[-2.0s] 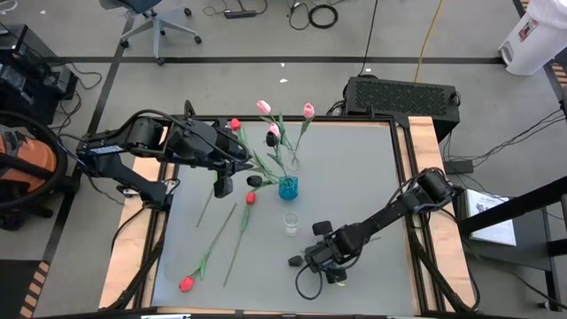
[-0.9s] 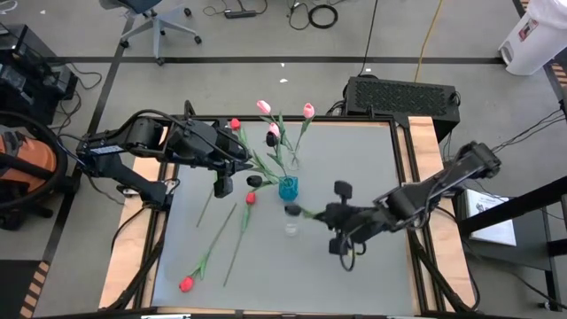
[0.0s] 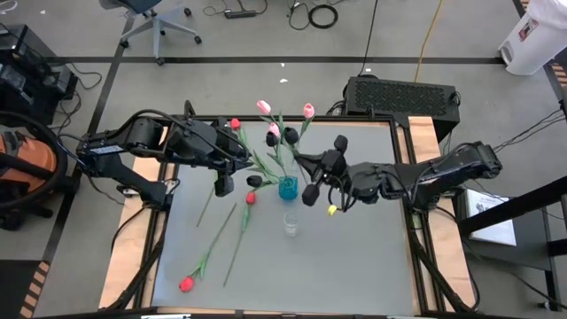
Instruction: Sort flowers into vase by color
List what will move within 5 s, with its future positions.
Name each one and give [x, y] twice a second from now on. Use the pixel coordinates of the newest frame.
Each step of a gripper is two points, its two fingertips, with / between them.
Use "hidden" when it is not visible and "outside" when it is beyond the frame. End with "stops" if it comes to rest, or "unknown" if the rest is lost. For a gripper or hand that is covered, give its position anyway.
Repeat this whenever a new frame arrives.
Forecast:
black tulip: [298, 158] [288, 157] [279, 157] [277, 154] [277, 155] [278, 154] [276, 156] [275, 161] [275, 166] stops
robot's right gripper: [296, 155]/[296, 155] [281, 147]/[281, 147] [277, 151]/[277, 151] [274, 150]/[274, 150] [274, 151]/[274, 151] [274, 149]/[274, 149] [270, 151]/[270, 151] [270, 152]/[270, 151] [267, 162]/[272, 153] [275, 162]/[281, 150] [294, 150]/[300, 138]

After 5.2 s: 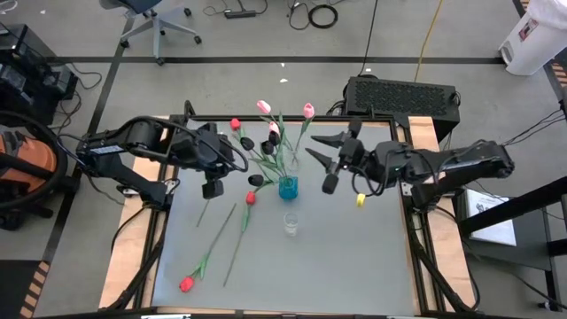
robot's left gripper: [233, 161]/[234, 169] [214, 160]/[217, 167] [196, 166]/[199, 171] [194, 138]/[199, 142] [200, 165]/[207, 166] [202, 172]/[211, 175] [203, 169]/[213, 172] [207, 173]/[216, 176] [212, 172]/[221, 175] stops
robot's right gripper: [306, 148]/[311, 138] [327, 143]/[327, 143] [328, 145]/[328, 145] [328, 146]/[329, 145] [332, 152]/[333, 151] stops

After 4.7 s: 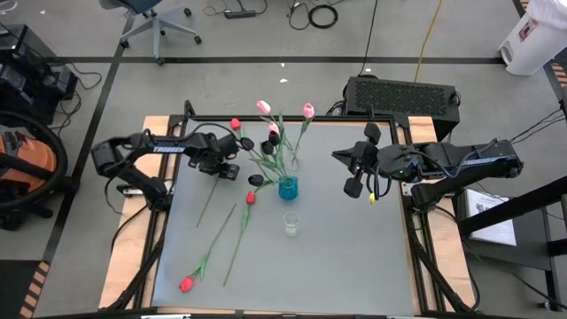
red tulip: [214, 183] [215, 183] [214, 183] [210, 178] [204, 161] [203, 136] [202, 110] [221, 107] [260, 129] [288, 143] [298, 147]
robot's left gripper: [214, 172]/[223, 174] [216, 172]/[222, 174] [219, 174]/[219, 174] [215, 171]/[216, 171] [209, 151]/[209, 151] [208, 126]/[208, 126] [205, 106]/[205, 106] [226, 112]/[226, 112] [266, 137]/[266, 137] [292, 154]/[292, 154] [299, 158]/[299, 158]
robot's right gripper: [332, 155]/[333, 154] [332, 155]/[333, 154] [332, 155]/[333, 154] [333, 155]/[333, 154] [333, 154]/[333, 153] [333, 150]/[333, 149] [333, 150]/[333, 149] [332, 150]/[333, 149] [321, 157]/[321, 156] [321, 152]/[322, 148] [311, 160]/[310, 149]

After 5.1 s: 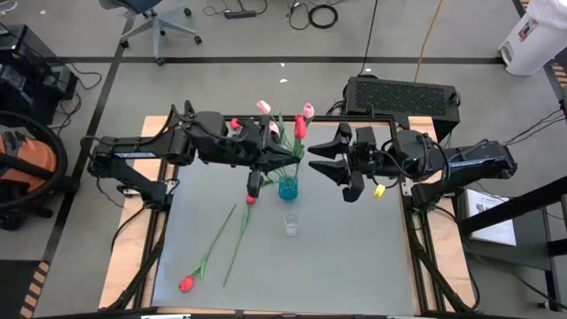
red tulip: [298, 147] [299, 148] [307, 156] [306, 157] [306, 158] [312, 165] [304, 176] [285, 187] [284, 181] stops
robot's left gripper: [299, 158]/[299, 158] [300, 159]/[300, 159] [306, 166]/[306, 166] [306, 166]/[306, 167] [305, 162]/[304, 169] [277, 149]/[276, 157] [237, 123]/[239, 130] [230, 117]/[232, 124] [230, 117]/[232, 124] [226, 99]/[228, 108] [226, 99]/[228, 108]
robot's right gripper: [310, 161]/[309, 149] [306, 160]/[304, 148] [306, 163]/[304, 150] [305, 159]/[305, 155] [305, 157]/[305, 157] [315, 154]/[315, 154] [304, 179]/[304, 179] [283, 188]/[283, 188] [282, 180]/[282, 180] stops

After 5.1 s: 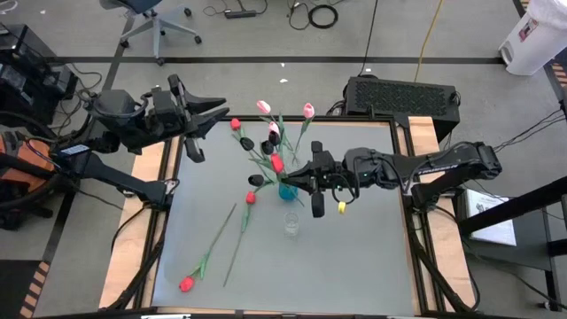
red tulip: [285, 176] [285, 178] [284, 180] [280, 182] [275, 185] [276, 188] [275, 200] [272, 214] stops
robot's left gripper: [226, 99]/[228, 108] [226, 99]/[229, 107] [231, 101]/[234, 109] [231, 101]/[234, 109] [231, 101]/[234, 109] [232, 104]/[235, 112] [232, 104]/[235, 112] [225, 99]/[229, 107] [217, 143]/[220, 147] [213, 161]/[217, 163] [204, 160]/[209, 163]
robot's right gripper: [283, 179]/[283, 179] [282, 177]/[282, 177] [282, 179]/[282, 179] [271, 186]/[271, 186] [271, 183]/[271, 183] [272, 186]/[272, 183] [273, 192]/[274, 182] [293, 186]/[293, 170] [306, 166]/[307, 149] [306, 160]/[307, 143] [320, 156]/[321, 138]

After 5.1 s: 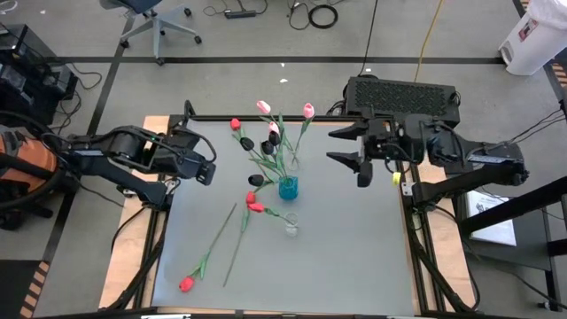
robot's left gripper: [203, 160]/[208, 162] [212, 177]/[218, 179] [212, 196]/[218, 198] [194, 214]/[200, 216] [197, 226]/[202, 228] [196, 234]/[200, 238] [201, 251]/[206, 254] [197, 257]/[202, 259] stops
robot's right gripper: [326, 153]/[328, 135] [338, 151]/[341, 134] [339, 154]/[342, 137] [339, 157]/[342, 140] stops

